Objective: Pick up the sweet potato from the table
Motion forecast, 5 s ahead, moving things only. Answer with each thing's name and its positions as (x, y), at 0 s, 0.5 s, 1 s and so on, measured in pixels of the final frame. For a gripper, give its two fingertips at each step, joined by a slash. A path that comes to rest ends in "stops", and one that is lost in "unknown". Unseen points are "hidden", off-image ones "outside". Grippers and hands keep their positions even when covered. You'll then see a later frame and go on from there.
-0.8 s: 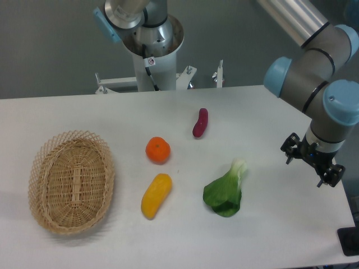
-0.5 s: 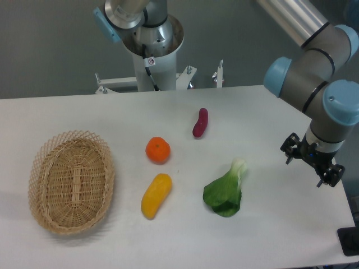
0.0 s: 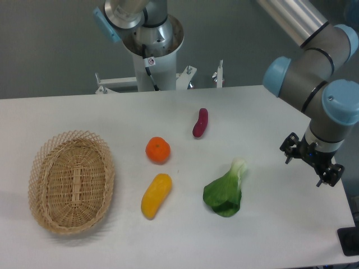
purple sweet potato: (200, 123) (200, 123) (200, 123) (200, 123) (200, 123) (200, 123) (200, 123) (200, 123) (202, 124) (217, 131) (235, 140)
gripper: (320, 183)/(290, 162) (317, 182)/(287, 162) (293, 184)/(264, 165) (255, 163)/(232, 144) (227, 147)/(206, 128) (212, 138)/(193, 119) (210, 139)/(191, 120) (208, 135)/(193, 120) (206, 133)/(198, 126) (215, 134)/(209, 130) (236, 144)/(230, 139)

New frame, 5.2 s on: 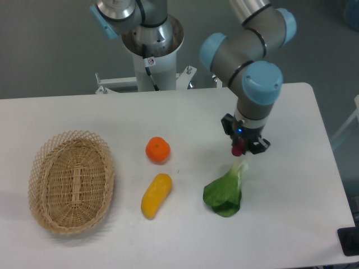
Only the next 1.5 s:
purple sweet potato: (241, 143) (277, 155) (301, 163) (305, 165)
gripper: (244, 150)/(237, 145) (278, 162)/(271, 157) (304, 169)/(296, 164) (308, 171)/(300, 167)

